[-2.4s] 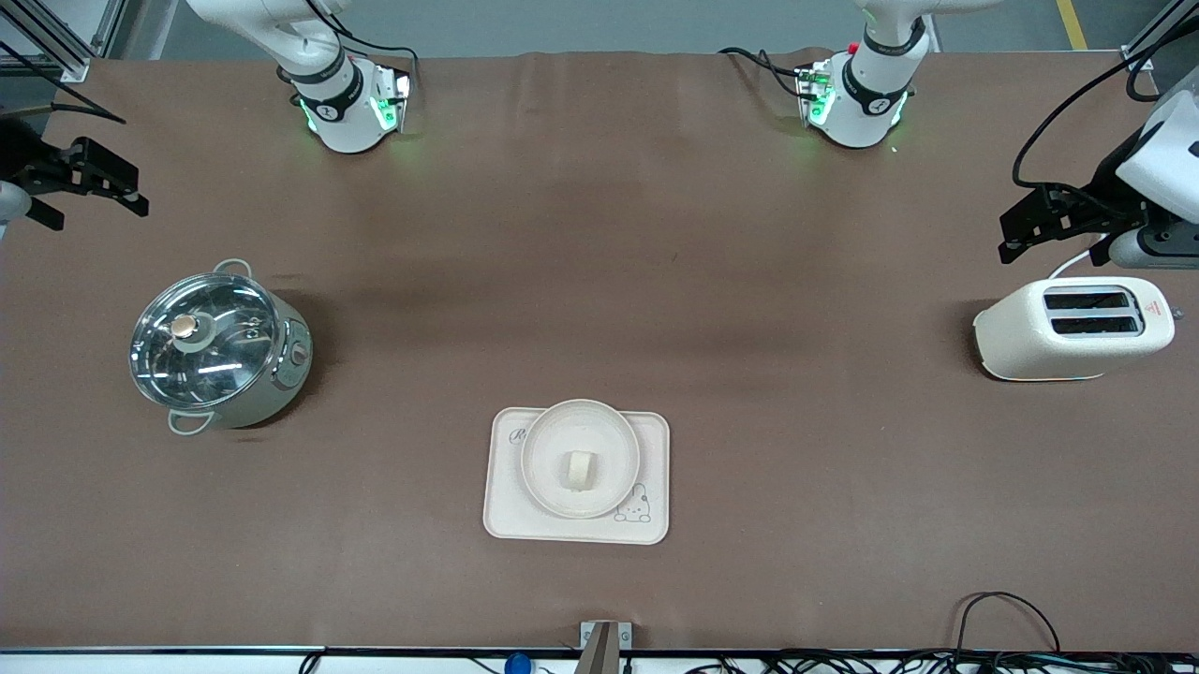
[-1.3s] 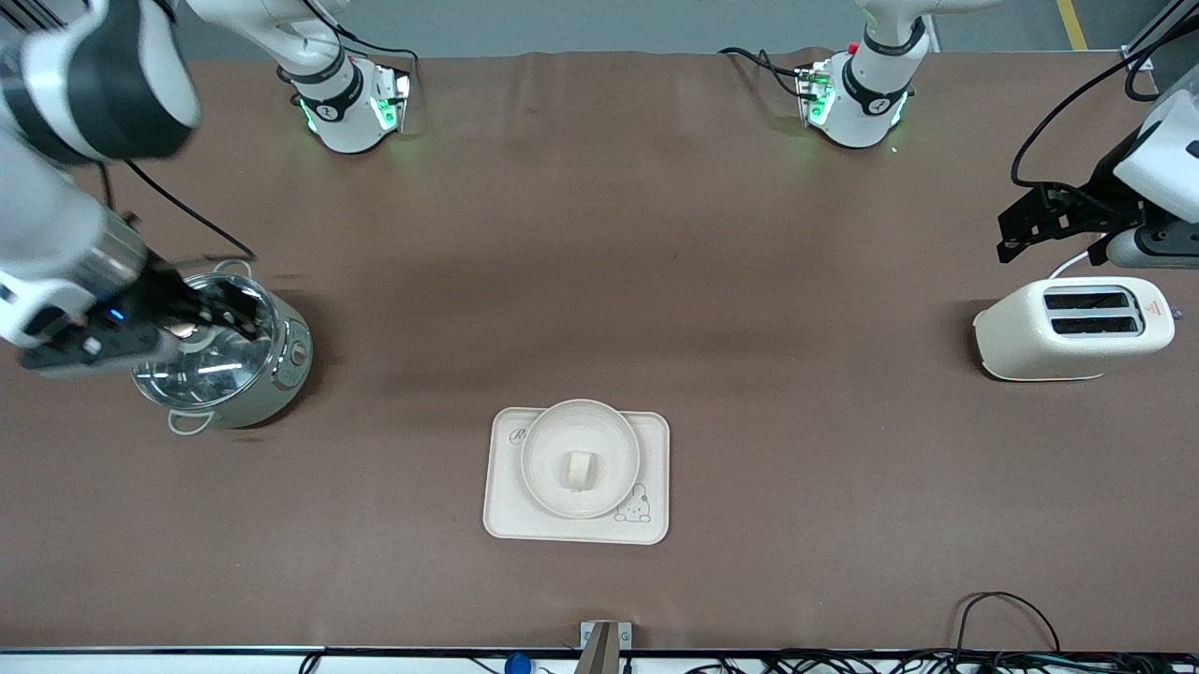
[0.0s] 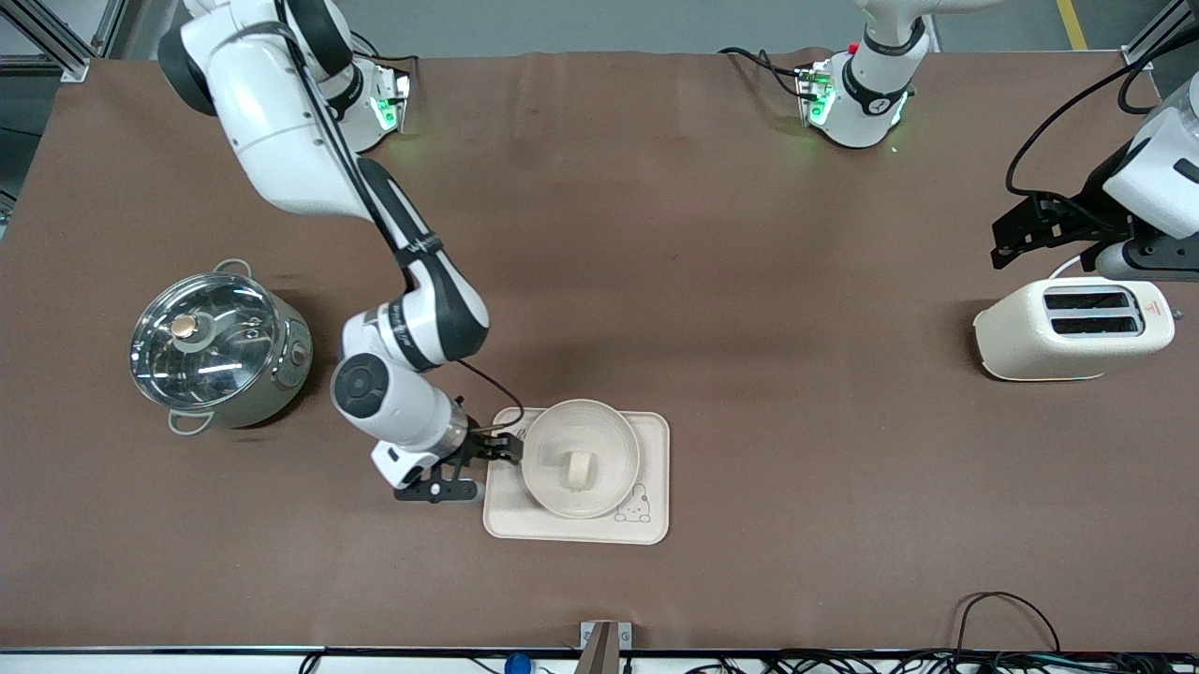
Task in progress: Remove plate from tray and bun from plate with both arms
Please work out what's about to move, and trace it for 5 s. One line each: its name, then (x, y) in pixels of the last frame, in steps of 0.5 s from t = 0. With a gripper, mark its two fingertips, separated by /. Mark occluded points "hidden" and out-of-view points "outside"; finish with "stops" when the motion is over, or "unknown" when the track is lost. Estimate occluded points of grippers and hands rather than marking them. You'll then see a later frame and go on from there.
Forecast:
round cream plate: (581, 459) (581, 459) (581, 459) (581, 459) (578, 456) (572, 445) (598, 386) (605, 347) (598, 350) stops
small white bun: (581, 470) (581, 470) (581, 470) (581, 470) (578, 468) (572, 458) (598, 401) (609, 360) (601, 363) stops
robot's left gripper: (999, 261)/(1081, 264) (999, 261)/(1081, 264) (999, 261)/(1081, 264) (999, 261)/(1081, 264) (999, 261)/(1081, 264) (1000, 262)/(1081, 264) (1000, 262)/(1082, 264) (1000, 262)/(1082, 264) (996, 255)/(1076, 256) (871, 298)/(940, 290) (663, 350)/(720, 337)
robot's right gripper: (469, 462)/(514, 460) (498, 463)/(534, 461) (515, 457)/(538, 456) (525, 458)/(530, 457) (526, 462)/(528, 461) (514, 447)/(517, 447) (539, 396)/(541, 395) (552, 362)/(554, 361) (548, 361)/(550, 360) (531, 367)/(551, 361) (475, 376)/(521, 362)

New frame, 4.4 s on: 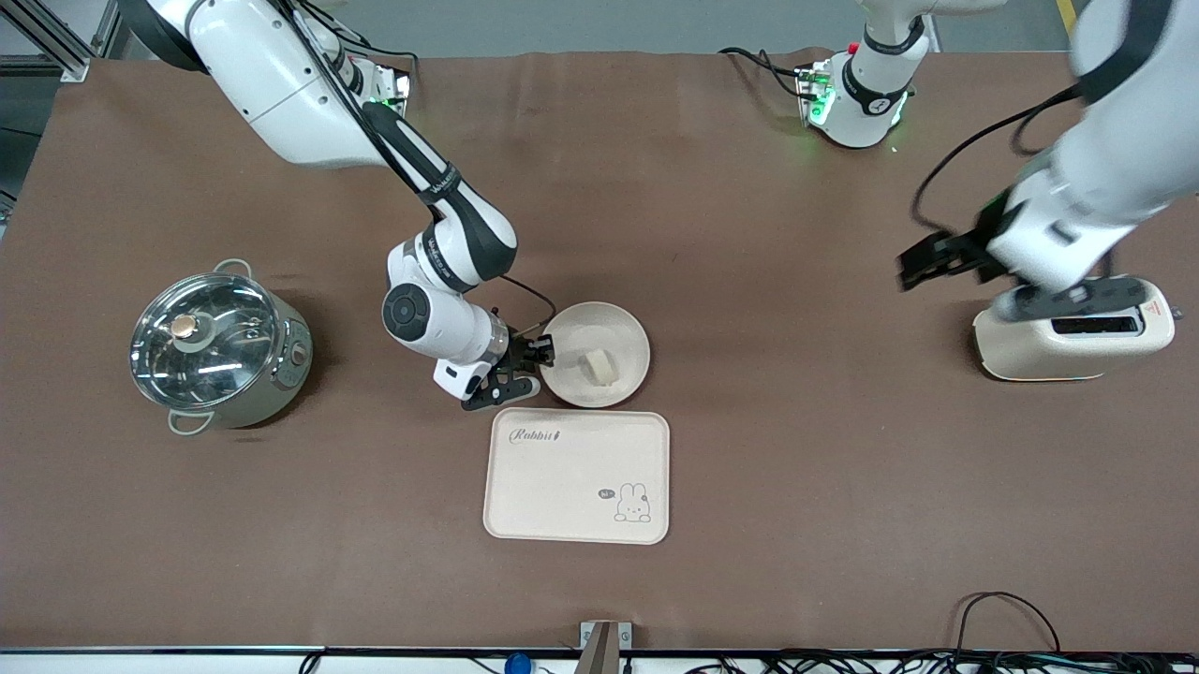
small white bun: (599, 367) (599, 367) (599, 367) (599, 367) hidden hidden hidden (870, 414) (847, 408) (837, 404) (837, 404)
robot's left gripper: (903, 284)/(973, 277) (683, 344)/(742, 333) (582, 364)/(627, 342) (574, 376)/(613, 352) (579, 368)/(596, 359) (628, 342)/(631, 341) (861, 382)/(866, 381) (862, 401)/(874, 400) (851, 404)/(897, 401) (911, 395)/(974, 391) (993, 285)/(1074, 281)
robot's right gripper: (533, 367)/(549, 362) (492, 373)/(537, 359) (315, 371)/(373, 360) (165, 325)/(232, 322) (57, 278)/(134, 278) (46, 247)/(122, 246) (56, 240)/(132, 237) (77, 248)/(153, 243) (86, 267)/(161, 262) stops

